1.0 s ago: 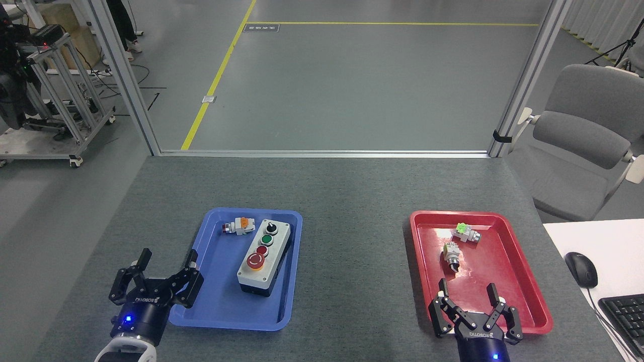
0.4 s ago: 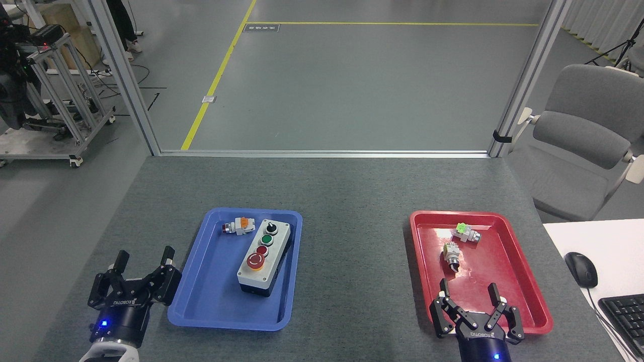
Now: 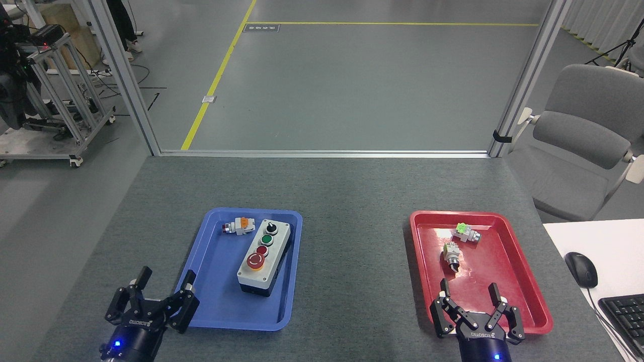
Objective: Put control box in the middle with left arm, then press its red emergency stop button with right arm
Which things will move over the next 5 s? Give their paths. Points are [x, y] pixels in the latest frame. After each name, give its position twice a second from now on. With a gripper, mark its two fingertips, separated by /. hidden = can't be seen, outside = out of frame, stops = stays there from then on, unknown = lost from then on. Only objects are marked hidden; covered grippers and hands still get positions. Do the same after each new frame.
grey control box with buttons: [266, 256] [266, 256] [266, 256] [267, 252] [271, 251] [271, 248] [268, 246] [269, 243] [268, 226] [313, 226] [379, 258]
robot's left gripper: [152, 269]/[191, 272] [216, 284]/[253, 295] [224, 269]/[259, 279] [231, 267]/[266, 276] [246, 269]/[280, 279] [247, 260]/[281, 267] [245, 252]/[279, 259] [260, 250]/[269, 252] [253, 226]/[253, 226] [319, 237]/[319, 237] [377, 273]/[377, 273]

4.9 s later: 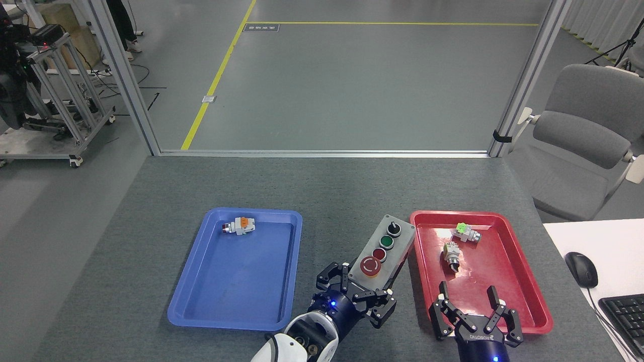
grey control box with buttons: [381, 255] [371, 266] [361, 268] [360, 274] stops
robot's left gripper: [377, 267]/[377, 267] [364, 276]/[364, 276] [341, 271]/[367, 286] [338, 273]/[370, 293] [247, 268]/[282, 286] [184, 239]/[224, 244] [172, 237]/[212, 237] [166, 238]/[207, 236] [163, 242]/[204, 239] [177, 263]/[217, 259] [180, 266]/[219, 261]
robot's right gripper: [487, 286]/[445, 283] [487, 286]/[445, 283] [485, 286]/[444, 283] [480, 286]/[443, 283] [444, 284]/[443, 284] [402, 278]/[402, 278] [359, 268]/[359, 268] [350, 275]/[350, 275] [354, 279]/[354, 279] [364, 267]/[364, 267] [455, 264]/[412, 264]

